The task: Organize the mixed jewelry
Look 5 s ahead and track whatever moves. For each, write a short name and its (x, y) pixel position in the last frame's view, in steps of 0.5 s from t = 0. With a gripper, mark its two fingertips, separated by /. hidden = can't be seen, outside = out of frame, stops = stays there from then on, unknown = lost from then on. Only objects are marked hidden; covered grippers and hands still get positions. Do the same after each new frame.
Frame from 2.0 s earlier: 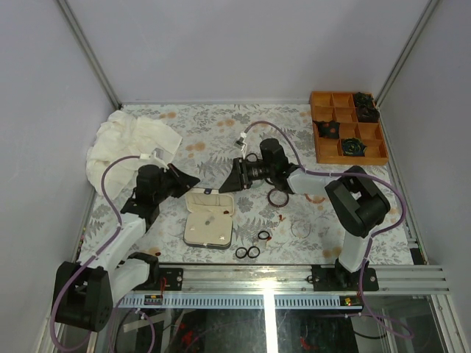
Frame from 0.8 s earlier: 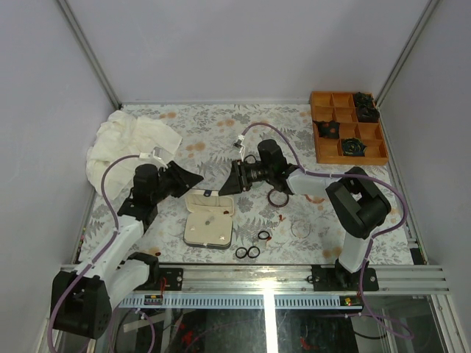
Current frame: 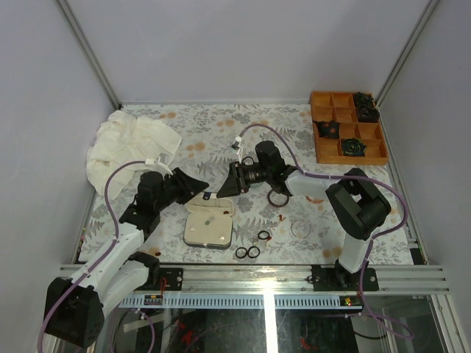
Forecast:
pale green bangle: (254, 179) (254, 179) (254, 179) (254, 179) (251, 180) (237, 189) (227, 197) (224, 198) stops
black bangle: hidden hidden (274, 176) (274, 176) (271, 177) (255, 185) (244, 192) (243, 195) (242, 197) (245, 196) (246, 193)
robot's right gripper: (217, 196)/(219, 194) (217, 197)/(222, 194) (227, 180)/(234, 176) (263, 179)/(273, 179) (258, 177)/(267, 176) (243, 190)/(247, 188) (231, 201)/(236, 198) (232, 195)/(239, 191) (248, 196)/(256, 192) (254, 191)/(254, 191) (257, 188)/(257, 188)

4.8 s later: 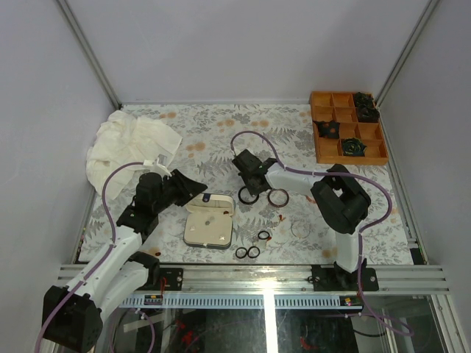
black bangle: (248, 196) (243, 190) (235, 195) (228, 201) (225, 204) (225, 204) hidden hidden hidden hidden hidden
dark brown bangle: (277, 198) (277, 198) (277, 198) (277, 198) (277, 198) (277, 198) (278, 198) (279, 199) (279, 199) (269, 194) (255, 186)
robot's left gripper: (203, 187)/(206, 185) (203, 188)/(206, 185) (203, 188)/(206, 185) (203, 188)/(206, 185) (203, 188)/(206, 186) (203, 189)/(206, 186) (202, 189)/(205, 186) (201, 188)/(205, 186) (201, 189)/(204, 187) (199, 191)/(203, 188) (200, 178)/(204, 175)
robot's right gripper: (258, 190)/(258, 190) (252, 185)/(252, 185) (236, 189)/(236, 189) (233, 196)/(233, 196) (233, 198)/(234, 197) (227, 199)/(237, 191) (261, 200)/(269, 195) (272, 203)/(281, 199) (271, 202)/(271, 202) (256, 191)/(256, 191) (247, 189)/(247, 189)

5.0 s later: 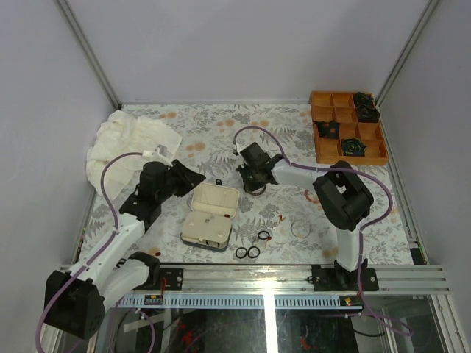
cream hinged jewelry case: (210, 217) (209, 218) (207, 220) (207, 221) (207, 222) (205, 225) (203, 226) stops
dark brown bangle: (255, 186) (244, 189) (241, 189) (239, 189) (234, 192) (227, 204) (225, 207) (226, 210) (229, 217) stops
robot's left gripper: (200, 178)/(204, 176) (196, 191)/(199, 189) (197, 211)/(199, 210) (202, 229)/(203, 228) (200, 236)/(200, 236) (199, 235)/(200, 235) (200, 235)/(200, 235) (200, 235)/(200, 235) (199, 232)/(199, 232) (203, 220)/(203, 220) (209, 209)/(209, 209)
robot's right gripper: (247, 189)/(247, 189) (236, 191)/(236, 191) (233, 192)/(233, 192) (231, 192)/(231, 192) (227, 195)/(227, 195) (220, 205)/(220, 205) (218, 206)/(218, 206) stops

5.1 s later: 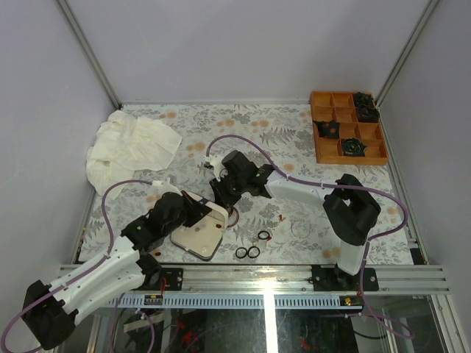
cream hinged jewelry case: (199, 226) (203, 222) (208, 218) (211, 218) stops
robot's left gripper: (210, 208)/(210, 208) (213, 206)/(213, 206) (219, 204)/(219, 204) (223, 203)/(223, 203) (221, 201)/(221, 200) (216, 202)/(216, 201) (207, 212)/(207, 211) (202, 215)/(203, 214) (197, 216)/(197, 216) (191, 217)/(191, 217) (181, 213)/(181, 213)
robot's right gripper: (216, 206)/(219, 204) (216, 206)/(219, 203) (220, 203)/(223, 200) (223, 199)/(227, 195) (225, 198)/(234, 191) (232, 193)/(244, 185) (237, 189)/(252, 181) (244, 181)/(261, 173) (230, 193)/(237, 185) (215, 210)/(221, 202) (202, 215)/(206, 210)

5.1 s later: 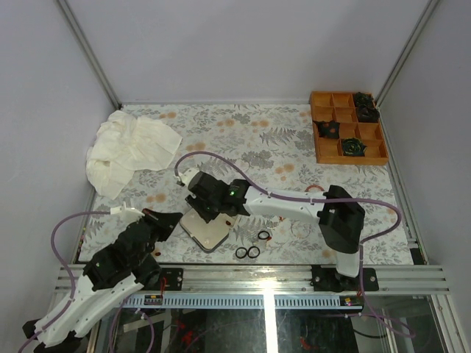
robot's right gripper: (201, 215)/(206, 210) (201, 217)/(205, 212) (203, 219)/(204, 217) (203, 220)/(207, 216) (204, 222)/(208, 217) (202, 226)/(206, 221) (204, 222)/(209, 216) (202, 225)/(205, 220) (203, 228)/(207, 223) (209, 216)/(214, 211) (256, 231)/(259, 228)

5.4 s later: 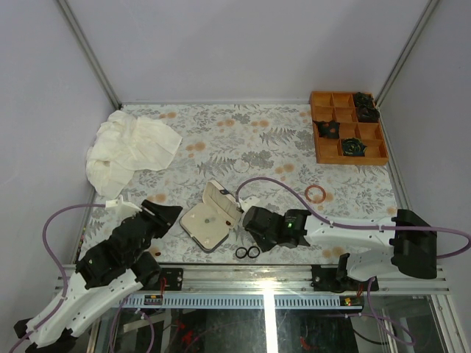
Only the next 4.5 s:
robot's left gripper: (174, 213)/(180, 207) (174, 213)/(180, 207) (174, 213)/(179, 207) (173, 213)/(179, 207) (174, 213)/(179, 207) (174, 213)/(179, 207) (173, 212)/(179, 207) (179, 212)/(185, 208) (212, 209)/(217, 208) (231, 216)/(229, 219)
robot's right gripper: (258, 244)/(261, 242) (255, 249)/(259, 245) (253, 245)/(257, 242) (252, 242)/(255, 240) (253, 242)/(255, 240) (255, 242)/(256, 241) (257, 240)/(257, 240) (256, 233)/(256, 233) (249, 230)/(249, 230) (238, 233)/(238, 233)

